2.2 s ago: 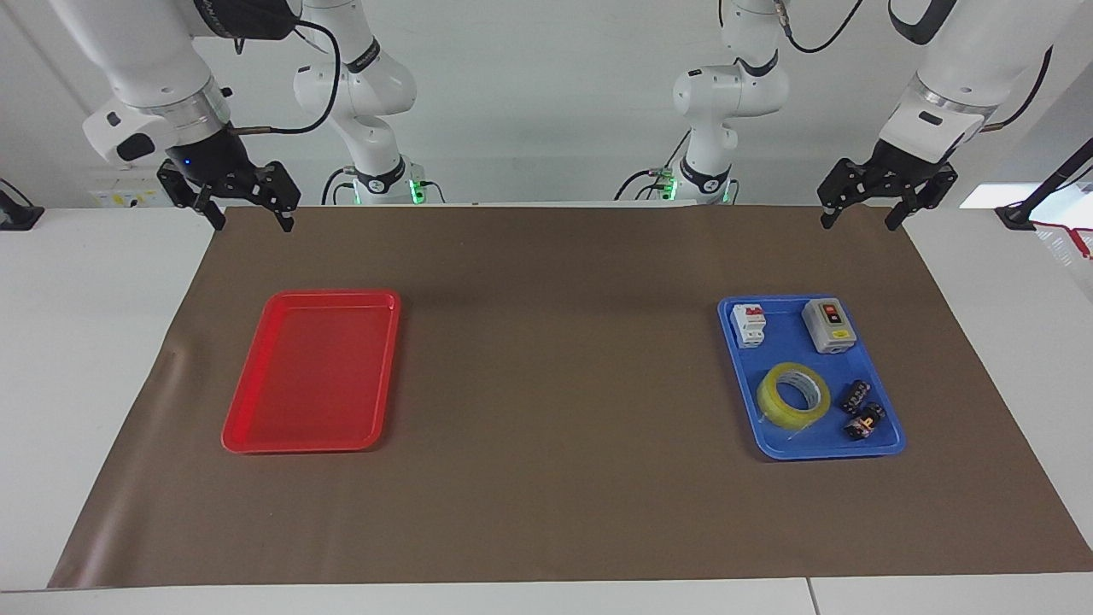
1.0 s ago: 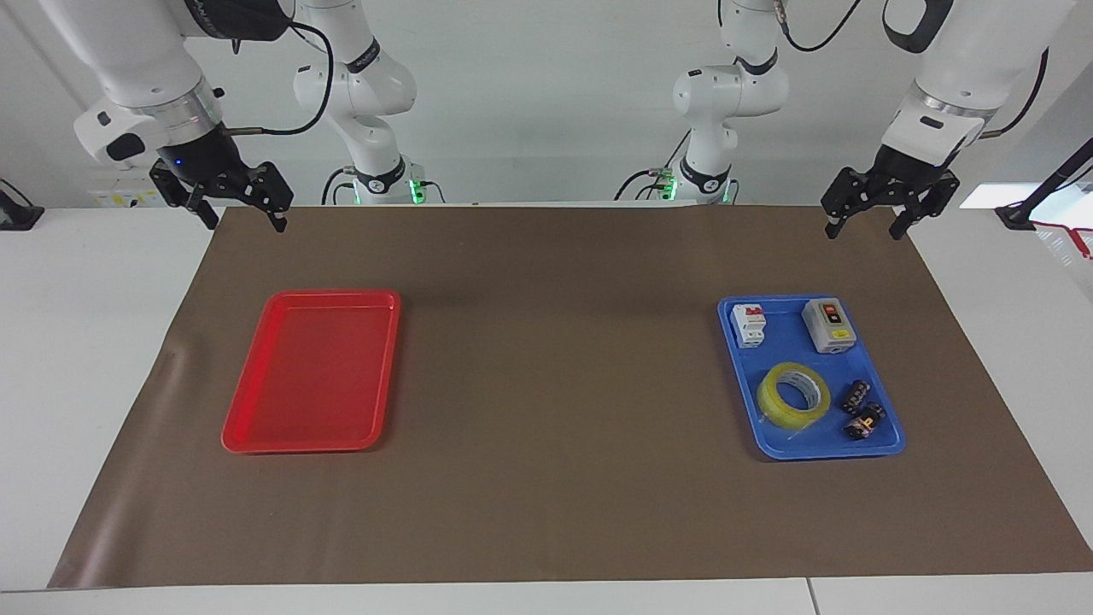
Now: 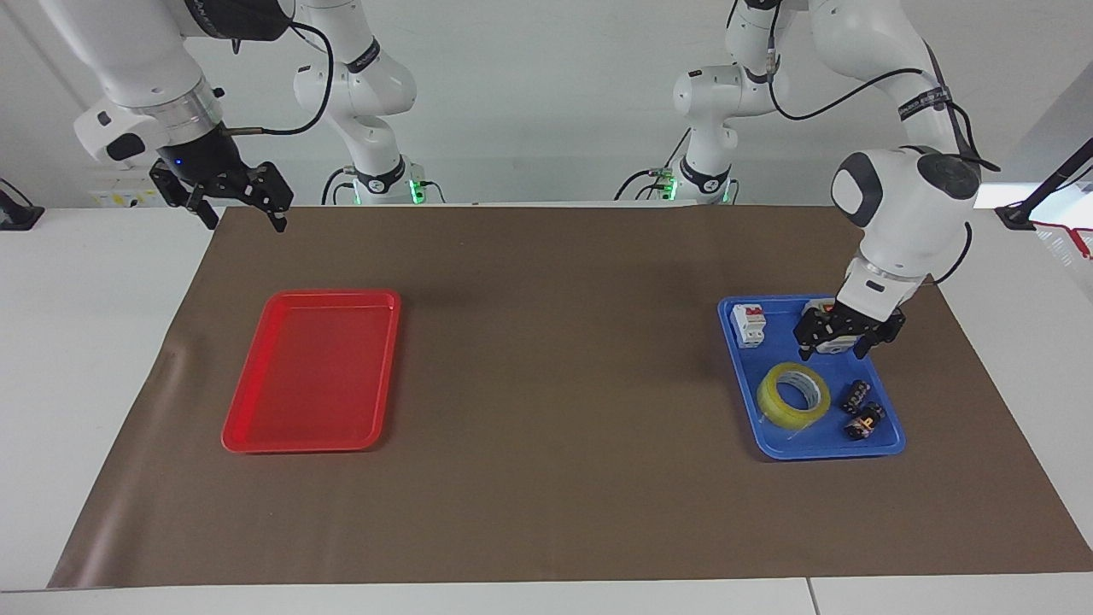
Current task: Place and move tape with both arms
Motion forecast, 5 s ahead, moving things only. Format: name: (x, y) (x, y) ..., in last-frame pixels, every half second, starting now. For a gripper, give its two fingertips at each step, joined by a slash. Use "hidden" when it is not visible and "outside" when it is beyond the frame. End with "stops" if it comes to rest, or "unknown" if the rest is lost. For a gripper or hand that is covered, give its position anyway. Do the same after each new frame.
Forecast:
yellow tape roll: (792, 395) (792, 395) (792, 395) (794, 380) (728, 369) (631, 367) (583, 364) stops
robot's left gripper: (810, 357)/(861, 355) (809, 386)/(857, 384) (801, 401)/(842, 400) (816, 395)/(827, 395) (760, 363)/(771, 363) (644, 368)/(656, 367) (597, 363)/(608, 362) (599, 364)/(641, 358) (679, 342)/(726, 328) (764, 299)/(813, 292) (810, 241)/(867, 238)
robot's right gripper: (215, 223)/(278, 226) (215, 223)/(278, 226) (215, 223)/(278, 226) (215, 223)/(278, 226) (215, 223)/(278, 226) (215, 223)/(278, 226) (215, 223)/(278, 226) (218, 222)/(283, 223) (229, 221)/(295, 222) (315, 232)/(378, 223) (452, 312)/(506, 302)

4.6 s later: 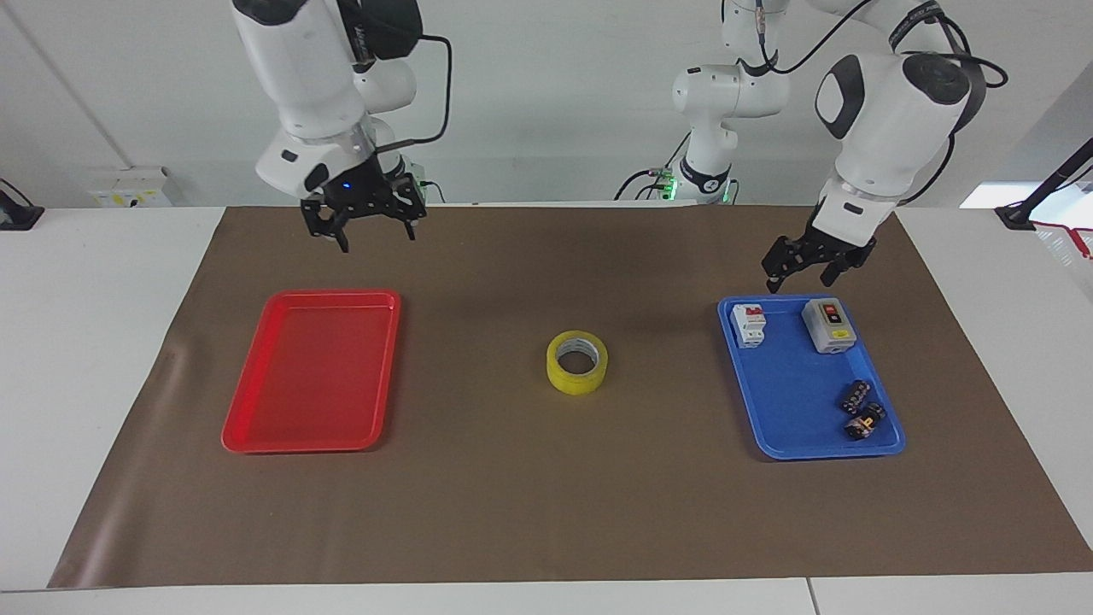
yellow tape roll: (577, 362) (577, 362) (577, 362) (577, 362) (579, 360) (554, 361) (462, 364) (345, 360) (333, 358) stops
robot's left gripper: (778, 286)/(829, 280) (818, 235)/(875, 232) (827, 234)/(884, 233) stops
robot's right gripper: (349, 248)/(410, 237) (464, 324)/(516, 314) (524, 362)/(570, 352) (528, 370)/(574, 360) (544, 373)/(568, 367) (545, 369)/(555, 367) (432, 373)/(445, 371) (304, 375)/(318, 372) (288, 368)/(300, 364) (298, 372)/(310, 369) (288, 374)/(320, 365)

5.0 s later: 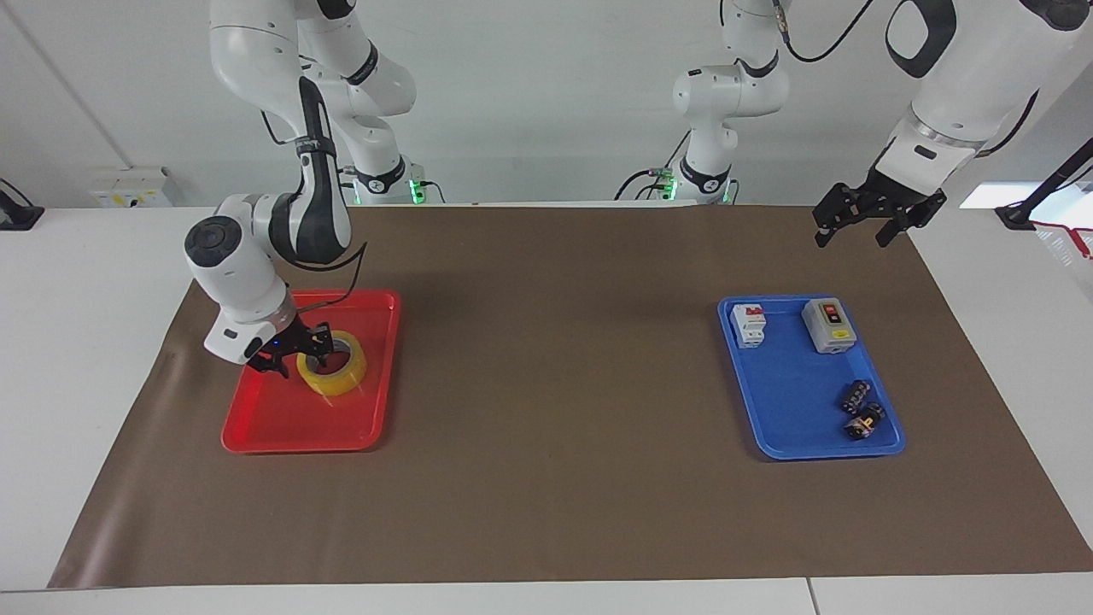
robot's right gripper: (287, 375)/(320, 365) (265, 371)/(321, 364) (245, 302)/(305, 308) (213, 219)/(272, 228) (225, 216)/(285, 224) (236, 213)/(298, 220) stops

